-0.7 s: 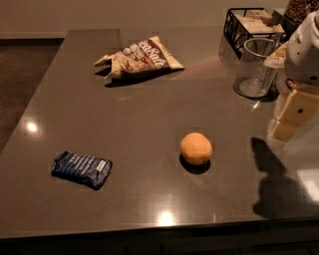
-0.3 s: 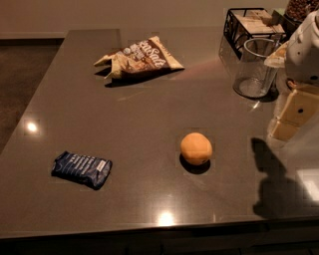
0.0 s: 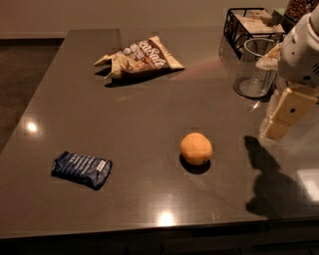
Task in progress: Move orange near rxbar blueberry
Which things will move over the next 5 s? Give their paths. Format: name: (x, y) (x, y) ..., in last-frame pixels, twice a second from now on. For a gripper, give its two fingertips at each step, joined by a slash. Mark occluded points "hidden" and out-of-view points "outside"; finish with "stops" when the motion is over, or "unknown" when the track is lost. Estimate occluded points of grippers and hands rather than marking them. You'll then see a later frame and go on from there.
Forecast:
orange: (196, 148) (196, 148) (196, 148) (196, 148) (196, 148) (194, 149) (178, 138) (156, 122) (136, 123) (120, 131) (112, 136)
robot gripper: (266, 143)/(258, 65) (237, 156)/(227, 81) (216, 169)/(205, 95) (202, 178)/(191, 107) (194, 179)/(183, 119) (188, 169)/(180, 133) (172, 157)/(164, 122) (150, 139)/(143, 106) (128, 140)/(123, 107) (112, 148)/(108, 116) (104, 153)/(100, 121)

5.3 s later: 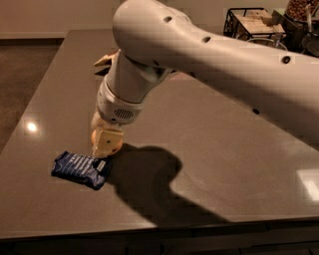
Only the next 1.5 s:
robot gripper: (99, 156)/(95, 124) (100, 161)/(94, 117) (100, 167)/(94, 111) (101, 171)/(94, 106)

